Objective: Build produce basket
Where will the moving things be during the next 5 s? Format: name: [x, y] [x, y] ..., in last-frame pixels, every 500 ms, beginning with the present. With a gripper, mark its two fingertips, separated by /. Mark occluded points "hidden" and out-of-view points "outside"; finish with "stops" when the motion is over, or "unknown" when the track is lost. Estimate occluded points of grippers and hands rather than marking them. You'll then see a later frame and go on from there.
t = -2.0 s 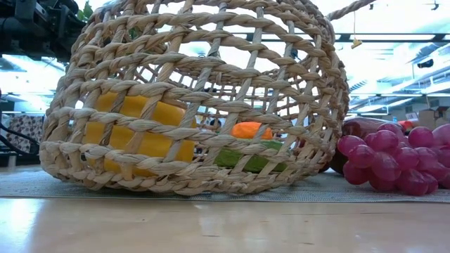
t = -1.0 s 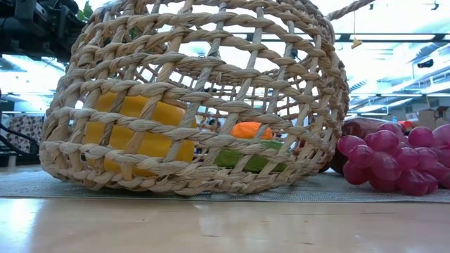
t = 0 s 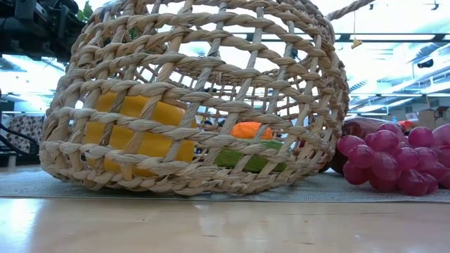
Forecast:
green cucumber: [251, 156] [251, 156] [251, 156] [251, 156] [251, 156] [251, 156] [251, 156] [250, 156] [250, 157] [237, 155] [237, 155]
green apple: hidden hidden hidden hidden hidden [236, 8] [232, 51] [254, 88] [283, 120] [275, 140] [274, 140]
right gripper: outside outside outside outside outside [213, 4]/[260, 7] [209, 46]/[257, 52] [219, 70]/[254, 78] [234, 88]/[251, 96] [239, 89]/[253, 96] outside

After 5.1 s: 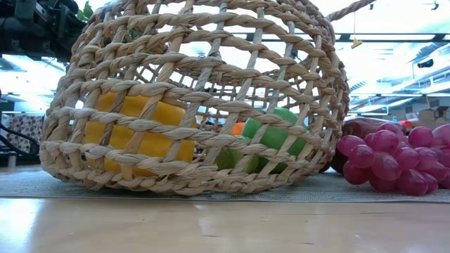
woven basket: [195, 93] [195, 93] [195, 93] [195, 92] [197, 92] [197, 91] [200, 91] [204, 91] stops
yellow bell pepper: [141, 134] [141, 134] [141, 134] [141, 133] [161, 134] [171, 133] [194, 134] [221, 136] stops
orange carrot: [251, 134] [251, 134] [251, 134] [251, 134] [240, 135] [231, 136] hidden hidden hidden hidden hidden
green apple: [274, 140] [274, 140] [274, 140] [275, 140] [274, 141] [274, 140] [269, 140] [263, 141] stops
right gripper: outside [377, 16]/[394, 1] [405, 53]/[424, 45] [419, 103]/[434, 105] [374, 109]/[389, 119] [330, 75]/[345, 87] [312, 71]/[327, 82] [303, 80]/[319, 89] [308, 80]/[326, 89] [331, 93]/[352, 98] [359, 114]/[380, 115]

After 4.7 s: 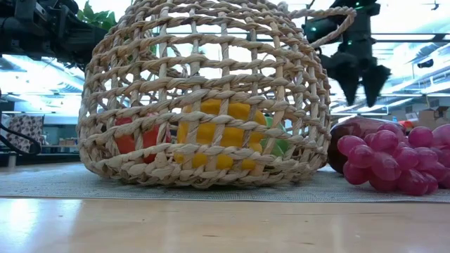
yellow-green pear: hidden hidden hidden [378, 118] [328, 52] hidden hidden hidden hidden hidden hidden
right gripper: [350, 105]/[371, 108] [366, 122]/[388, 122] [361, 144]/[405, 145] [358, 131]/[394, 131] [312, 57]/[342, 58] outside outside outside outside outside outside

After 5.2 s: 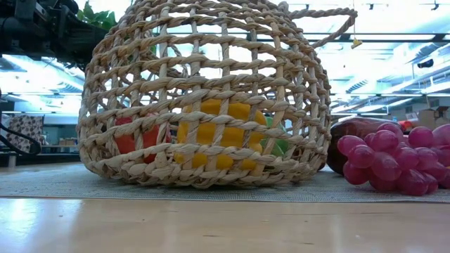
red bell pepper: [142, 138] [142, 138] [142, 138] [142, 138] [142, 138] [140, 138] [133, 138] [142, 138] stops
yellow-green pear: hidden hidden hidden [218, 22] [197, 66] [193, 96] [191, 137] stops
right gripper: outside outside outside [204, 22]/[225, 25] [182, 66]/[205, 69] [179, 81]/[206, 88] [189, 69]/[220, 77] [240, 31]/[253, 36] [288, 26]/[300, 26] [335, 22]/[347, 17] [378, 82]/[388, 80]

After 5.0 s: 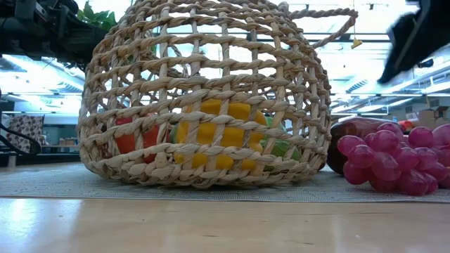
yellow bell pepper: [221, 136] [221, 136] [221, 136] [219, 136] [213, 135] [208, 135] stops
red bell pepper: [141, 138] [141, 138] [141, 138] [139, 138] [135, 138] stops
dark red apple: [366, 146] [366, 146] [362, 147] [359, 148] [360, 126] [360, 95] [359, 27] hidden hidden hidden hidden
right gripper: [378, 82]/[388, 80] [370, 102]/[380, 105] [347, 141]/[363, 141] [339, 142]/[356, 143] [345, 117]/[361, 118] [350, 97]/[366, 98] outside outside outside outside outside

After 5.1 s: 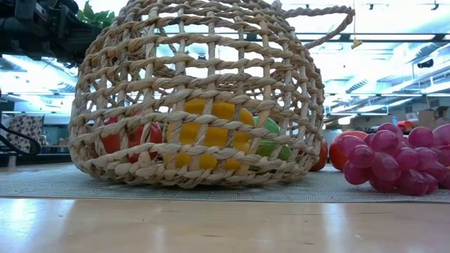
dark red apple: hidden hidden hidden hidden hidden hidden [217, 11] [219, 43] [224, 81] [237, 101] [232, 105]
right gripper: outside outside outside outside outside outside [210, 6]/[226, 8] [211, 39]/[229, 42] [215, 76]/[233, 80] [222, 87]/[243, 90] [217, 65]/[238, 67]

